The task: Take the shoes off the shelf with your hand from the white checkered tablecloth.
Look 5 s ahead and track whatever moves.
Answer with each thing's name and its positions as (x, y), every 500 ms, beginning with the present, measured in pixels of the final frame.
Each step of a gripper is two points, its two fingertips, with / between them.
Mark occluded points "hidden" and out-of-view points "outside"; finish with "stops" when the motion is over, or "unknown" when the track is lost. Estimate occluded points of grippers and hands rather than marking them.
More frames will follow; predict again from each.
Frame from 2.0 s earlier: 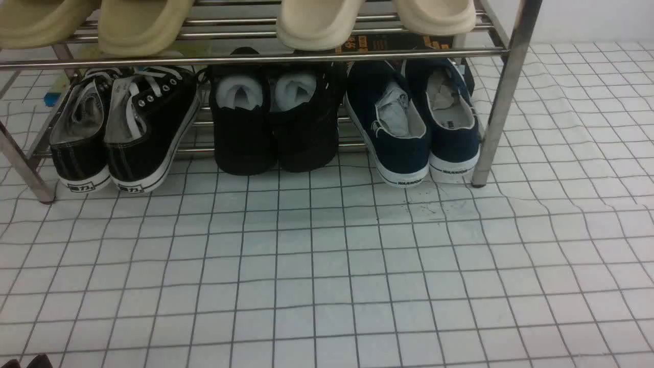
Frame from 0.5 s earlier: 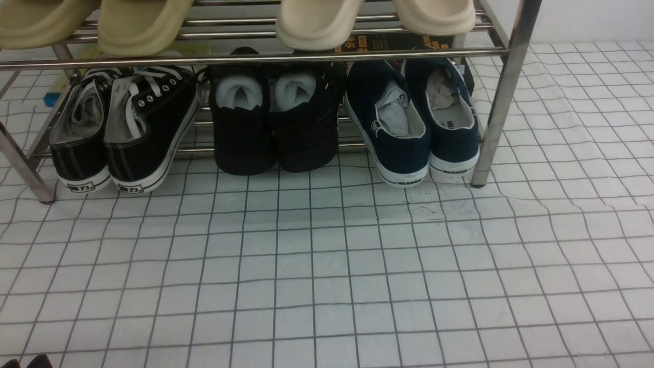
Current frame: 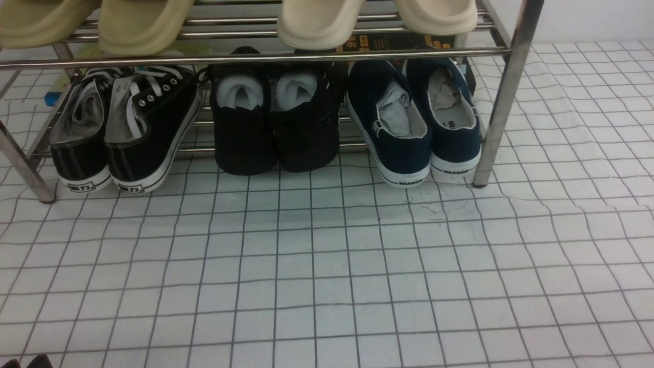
navy slip-on shoe with grey stuffing: (386, 119) (386, 119) (386, 119) (386, 119) (386, 119) (396, 123) (407, 129) (398, 105) (421, 135) (435, 208) (410, 248)
robot's right gripper: outside (620, 225)/(624, 225) (405, 177)/(419, 171) (364, 141)/(401, 121) (368, 150)/(397, 133) (392, 151)/(394, 150) (400, 145)/(403, 144) (377, 111)/(380, 110) (410, 153)/(414, 152) (430, 228)/(434, 226) (391, 295)/(395, 293)

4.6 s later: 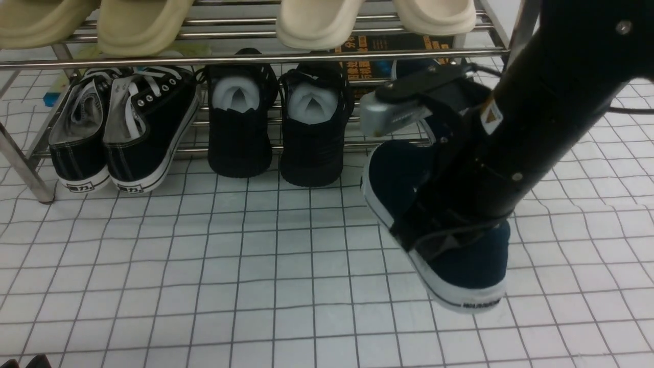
navy slip-on shoe with grey stuffing: (436, 224) (403, 254) (380, 274) (372, 278) stops
navy slip-on shoe with beige stuffing: (442, 117) (442, 117) (442, 117) (442, 117) (442, 117) (442, 117) (451, 141) (473, 198) (496, 256) (494, 263) (485, 257)
robot's right gripper: (423, 247)/(426, 245) (384, 287)/(388, 284) (350, 303)/(354, 301) (334, 301)/(370, 281) (420, 164)/(458, 149) (405, 137)/(437, 121) (418, 144)/(438, 130) (453, 167)/(458, 164) (475, 256)/(481, 254) (460, 258)/(466, 256) (437, 272)/(443, 270)

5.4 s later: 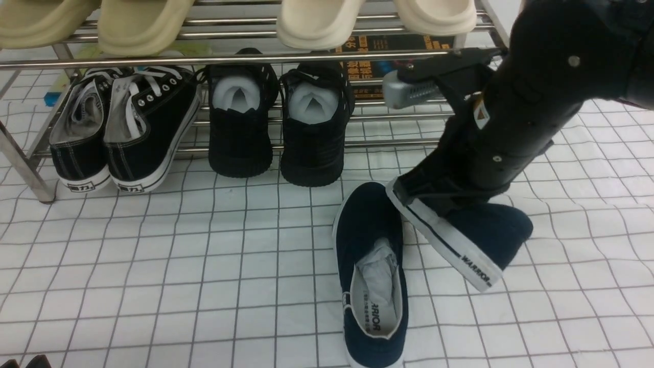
navy slip-on shoe with beige stuffing: (460, 228) (474, 217) (484, 195) (451, 247) (438, 272) stops
robot's right gripper: (441, 206)/(447, 204) (462, 204)/(468, 201) (464, 173)/(470, 169) (412, 259)/(419, 255) (375, 292)/(402, 276) (428, 242)/(449, 230) (581, 244)/(581, 244) (574, 240)/(574, 240) (572, 244)/(573, 243) outside outside

